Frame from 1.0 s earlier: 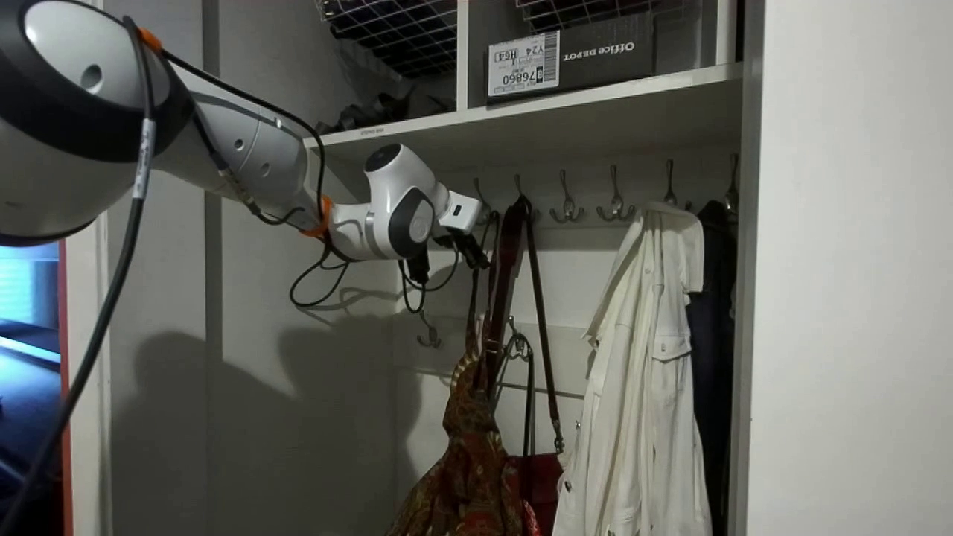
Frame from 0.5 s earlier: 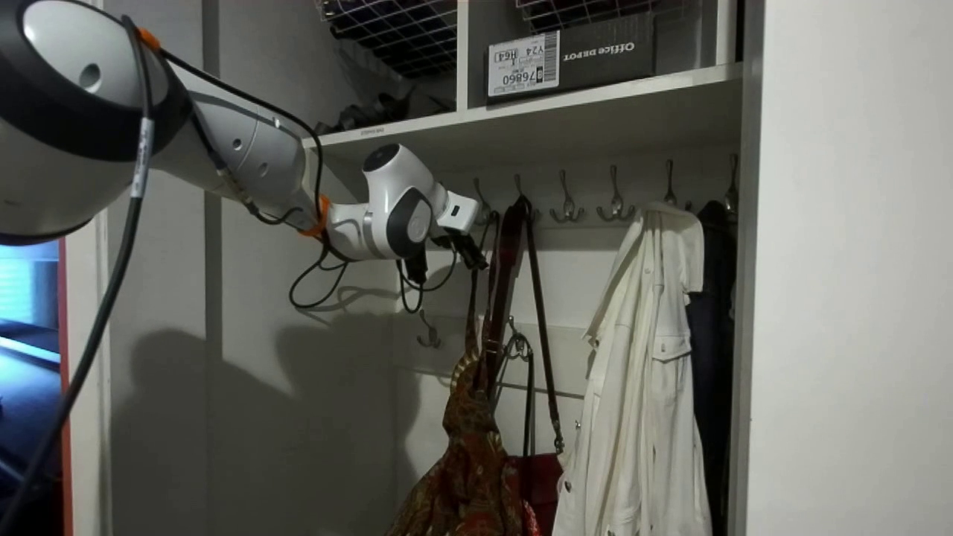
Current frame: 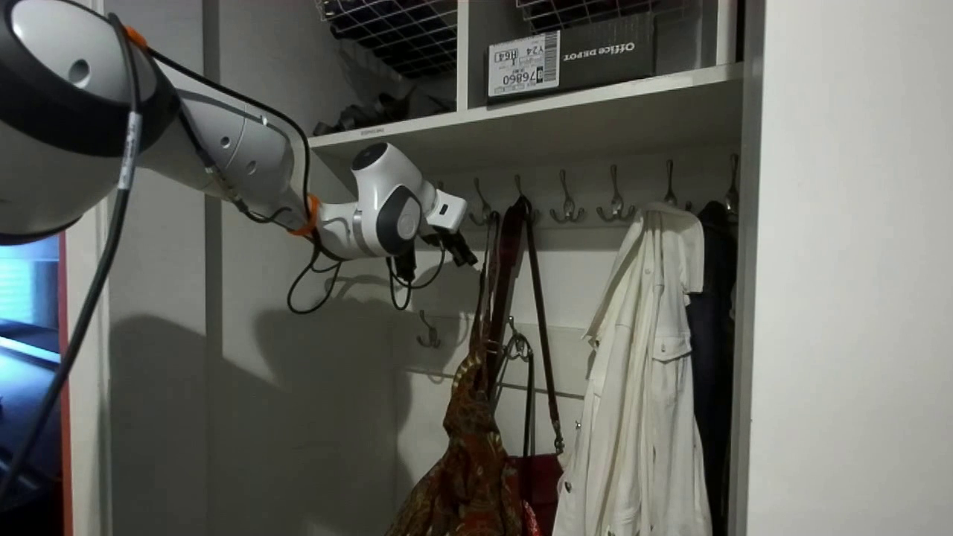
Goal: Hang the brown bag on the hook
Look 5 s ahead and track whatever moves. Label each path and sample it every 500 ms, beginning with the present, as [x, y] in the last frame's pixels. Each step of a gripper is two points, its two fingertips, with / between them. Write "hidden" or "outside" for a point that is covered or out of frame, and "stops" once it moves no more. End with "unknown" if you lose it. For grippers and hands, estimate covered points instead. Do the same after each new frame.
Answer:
gripper: [475, 262]/[475, 261] [477, 267]/[474, 258] [468, 270]/[462, 246] [457, 275]/[456, 245] [453, 287]/[456, 256] [457, 291]/[461, 259] [463, 290]/[469, 257] [464, 290]/[470, 257] [448, 281]/[454, 252] [439, 270]/[445, 252] [431, 253]/[422, 246]

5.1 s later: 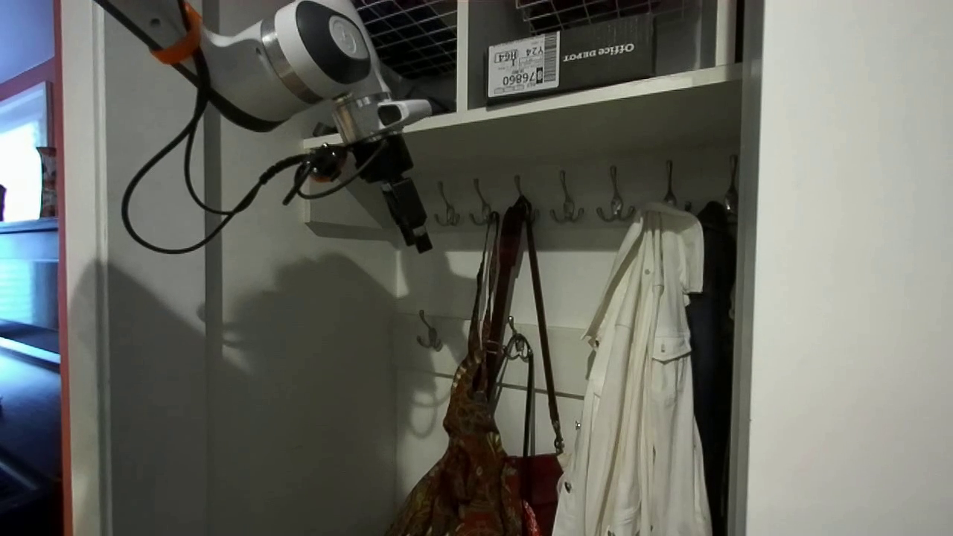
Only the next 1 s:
gripper: [429, 251]/[419, 245] [421, 229]/[402, 228] [401, 192]/[376, 196]

